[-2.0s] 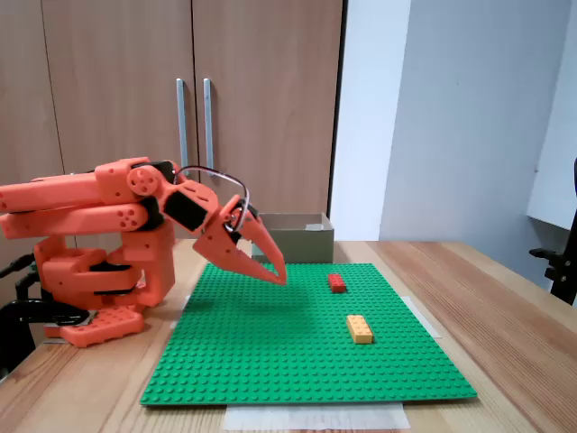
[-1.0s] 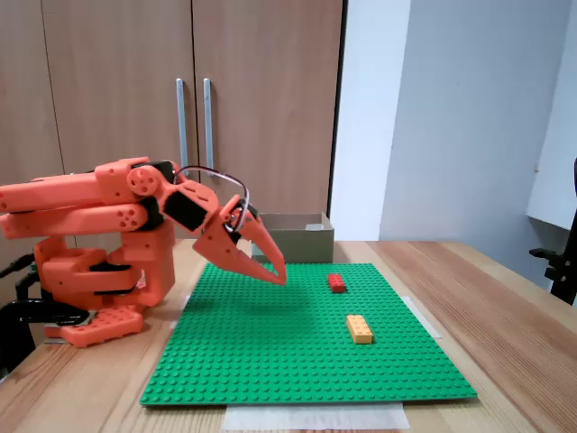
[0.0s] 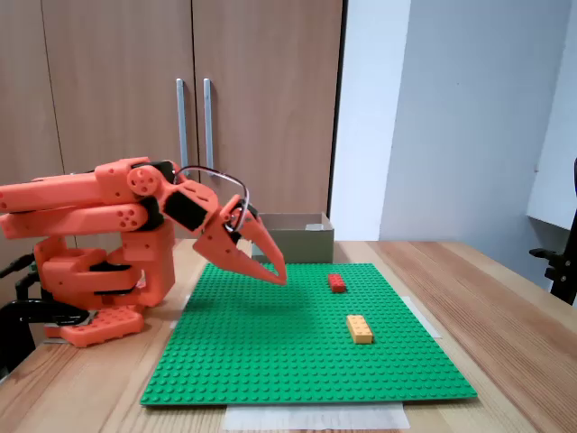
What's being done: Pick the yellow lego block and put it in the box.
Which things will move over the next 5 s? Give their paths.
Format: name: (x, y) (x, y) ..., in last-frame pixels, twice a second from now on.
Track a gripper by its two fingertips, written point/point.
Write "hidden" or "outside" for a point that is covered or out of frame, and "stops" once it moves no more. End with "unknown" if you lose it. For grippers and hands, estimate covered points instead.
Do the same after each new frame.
gripper: (276, 301)/(276, 301) (276, 301)/(276, 301) (276, 301)/(276, 301) (276, 301)/(276, 301) (276, 301)/(276, 301) (276, 301)/(276, 301) (276, 302)/(276, 302) (278, 293)/(278, 293) (290, 263)/(290, 263) (316, 249)/(319, 247) (338, 281)/(355, 275)

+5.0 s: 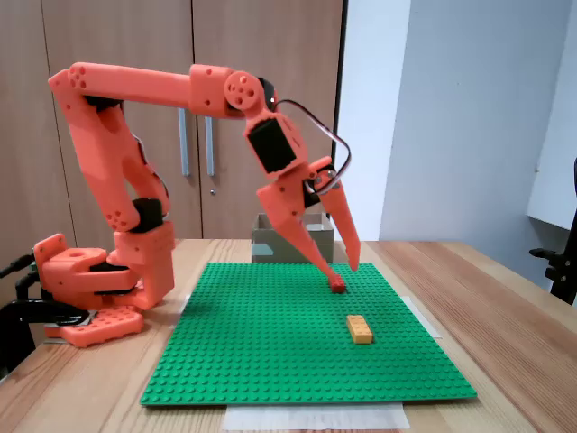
yellow lego block: (359, 329) (359, 329) (359, 329) (359, 329) (359, 329) (359, 329) (359, 329) (359, 329) (359, 329) (358, 329) (349, 314)
gripper: (338, 281)/(355, 275) (351, 292)/(383, 282) (364, 294)/(400, 283) (382, 299)/(420, 283) (381, 301)/(419, 285) (358, 308)/(404, 300) (347, 329)/(391, 328) (350, 328)/(393, 327) (345, 332)/(387, 333) (346, 333)/(368, 332) (341, 323)/(353, 322)

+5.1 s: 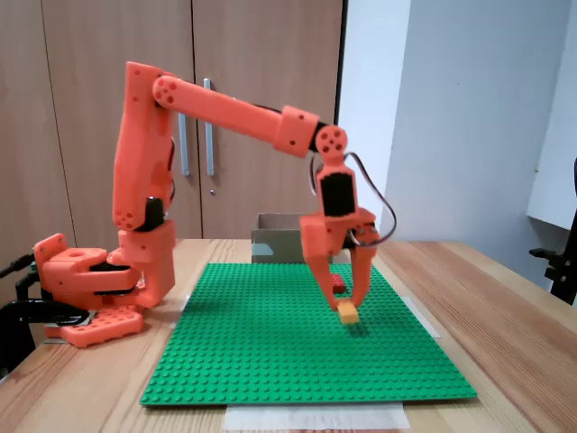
yellow lego block: (347, 310) (329, 211) (291, 175) (287, 181) (296, 194) hidden hidden hidden hidden hidden hidden
gripper: (340, 313)/(353, 312) (317, 207)/(329, 201) (277, 172)/(284, 166) (275, 181)/(281, 177) (291, 206)/(296, 203) (286, 232)/(292, 230) (285, 253)/(291, 252) (286, 252)/(301, 248) (284, 211)/(297, 203) (296, 171)/(303, 163) (333, 147)/(334, 146)

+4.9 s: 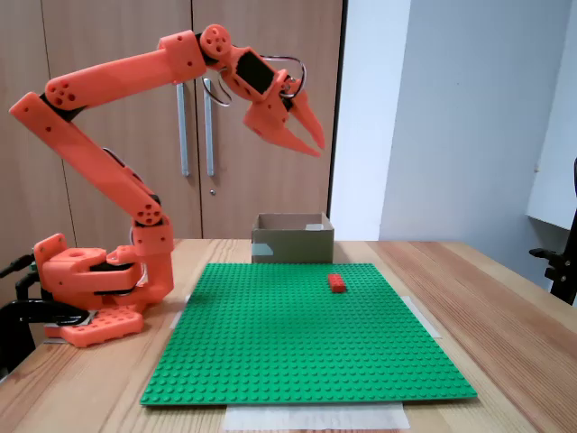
gripper: (324, 151)/(326, 147) (336, 144)/(336, 144) (320, 186)/(320, 186) (301, 249)/(301, 249) (288, 283)/(288, 283) (285, 291)/(285, 291) (281, 294)/(281, 294) stops

